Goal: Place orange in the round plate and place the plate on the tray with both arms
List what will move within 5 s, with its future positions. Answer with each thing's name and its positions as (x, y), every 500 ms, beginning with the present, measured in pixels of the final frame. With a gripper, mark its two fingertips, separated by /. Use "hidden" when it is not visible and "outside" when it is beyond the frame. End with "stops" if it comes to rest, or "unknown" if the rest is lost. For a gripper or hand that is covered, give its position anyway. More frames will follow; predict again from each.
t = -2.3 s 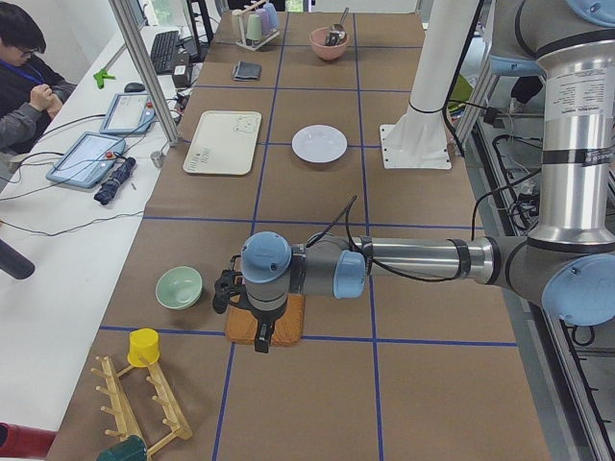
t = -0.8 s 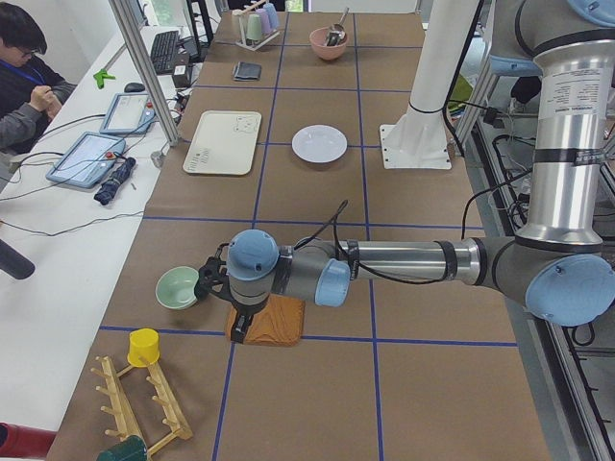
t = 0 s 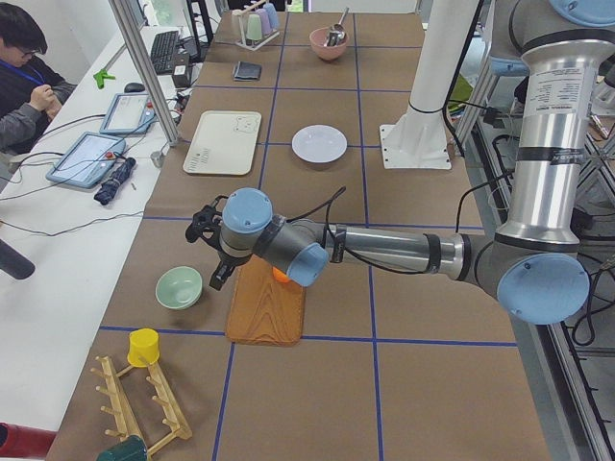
orange: (284, 271) (284, 271) (284, 271) (284, 271) (284, 268) (283, 266) (279, 228) (275, 180) (288, 164) (303, 152) (317, 142)
robot's left gripper: (221, 282)/(239, 254) (246, 277)/(257, 251) (270, 282)/(279, 257) (281, 280)/(288, 256) (283, 285)/(290, 261) (281, 279)/(287, 260) (272, 249)/(279, 231) (271, 191)/(275, 175) (298, 154)/(299, 141) (317, 148)/(316, 137) (318, 150)/(317, 139)
robot's right gripper: (288, 6)/outside (285, 34)/(287, 26) (289, 45)/(290, 36) (289, 46)/(290, 36) (289, 46)/(290, 37) (289, 47)/(291, 37) (289, 47)/(290, 38) (288, 55)/(289, 46) (288, 66)/(293, 61) (295, 80)/(303, 81) (305, 90)/(312, 91)

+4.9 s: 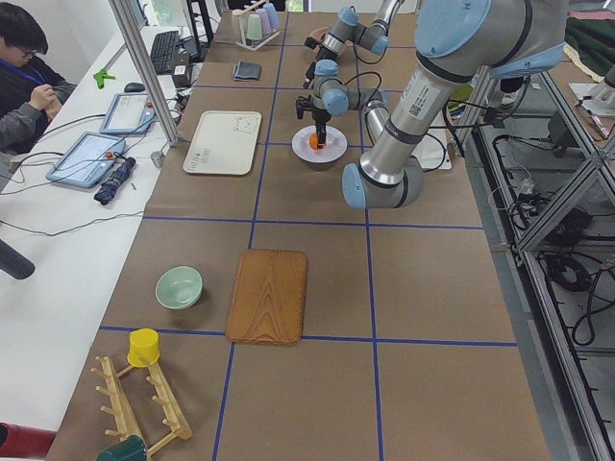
robot's left gripper: (319, 149)/(318, 139) (316, 147)/(315, 133) (300, 145)/(302, 130) (258, 179)/(268, 163) (210, 263)/(232, 242) (215, 346)/(232, 311) (235, 363)/(247, 325) stops
robot's right gripper: (304, 89)/(311, 90) (310, 93)/(317, 95) (319, 100)/(325, 102) (326, 107)/(334, 111) (327, 113)/(336, 116) (328, 119)/(337, 122) (327, 125)/(337, 128) (326, 131)/(334, 133) (326, 134)/(331, 135) (326, 133)/(328, 134) (323, 123)/(324, 123)

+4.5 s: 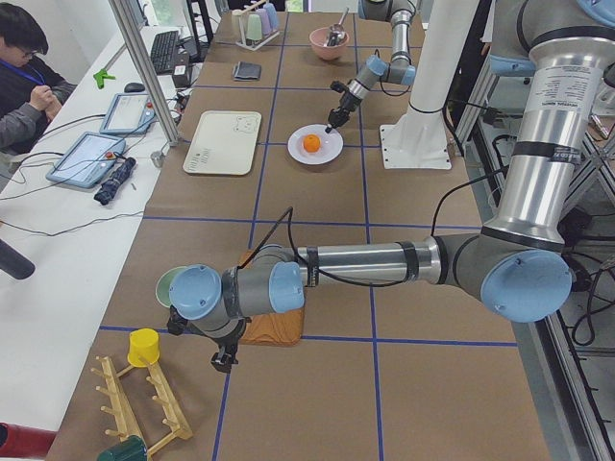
orange: (311, 143) (305, 143) (296, 138) (280, 126) (254, 125) (228, 130) (212, 135) stops
white round plate: (315, 144) (312, 138) (304, 131) (290, 119) (264, 120) (237, 125) (221, 131) (222, 133) stops
robot's left gripper: (234, 361)/(247, 324) (234, 361)/(247, 323) (234, 358)/(247, 321) (238, 352)/(250, 315) (246, 346)/(256, 309) (247, 346)/(256, 308) (248, 345)/(257, 308) (249, 343)/(259, 306) stops
robot's right gripper: (326, 133)/(328, 133) (323, 122)/(324, 123) (316, 112)/(317, 112) (304, 102)/(305, 103) (278, 101)/(278, 102) (248, 114)/(249, 115) (236, 121)/(237, 122) (239, 121)/(244, 125) (258, 114)/(272, 120) (269, 100)/(281, 95) (272, 70)/(277, 59)

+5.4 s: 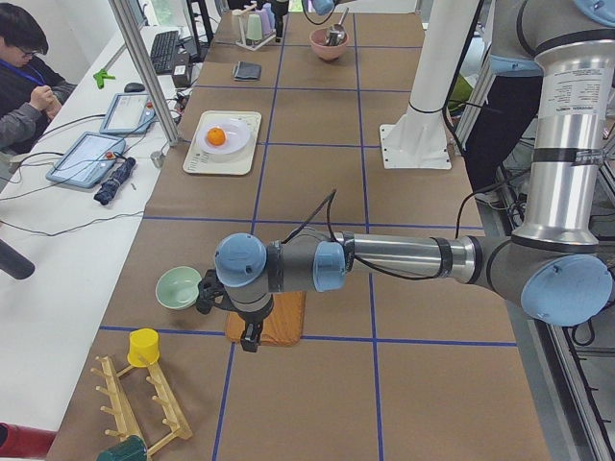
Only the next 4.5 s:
robot's left gripper: (256, 343)/(265, 306) (258, 343)/(267, 306) (258, 343)/(267, 306) (261, 347)/(270, 309) (263, 349)/(271, 312) (263, 349)/(272, 312) stops
robot's right gripper: (277, 44)/(276, 31) (294, 14)/(289, 3) (310, 3)/outside (318, 3)/outside stops

